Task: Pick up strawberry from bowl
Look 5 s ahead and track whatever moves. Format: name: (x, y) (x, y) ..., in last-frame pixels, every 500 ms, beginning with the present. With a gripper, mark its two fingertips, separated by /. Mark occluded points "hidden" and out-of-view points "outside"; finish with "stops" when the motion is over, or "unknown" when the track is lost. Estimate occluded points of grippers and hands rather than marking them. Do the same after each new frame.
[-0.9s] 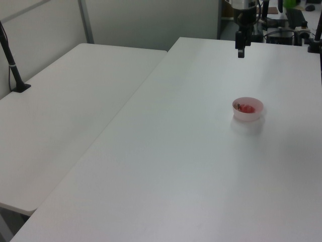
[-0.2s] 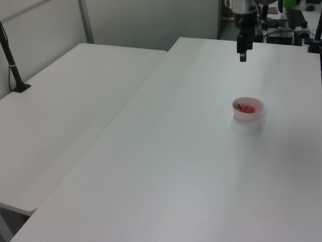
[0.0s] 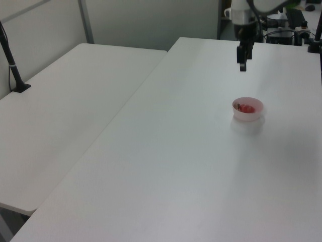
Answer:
red strawberry: (246, 109) (246, 109) hidden (247, 109) (247, 111) (247, 111) (247, 111) (247, 111) (249, 96) (243, 71) (237, 82)
gripper: (249, 61)/(243, 73) (246, 91)/(242, 101) (243, 103)/(239, 113) (242, 100)/(238, 110) (246, 90)/(242, 100) (246, 104)/(246, 113) (244, 106)/(246, 115) (245, 108)/(246, 114) (247, 94)/(248, 99) (242, 63)/(240, 68) (235, 79)/(233, 83)

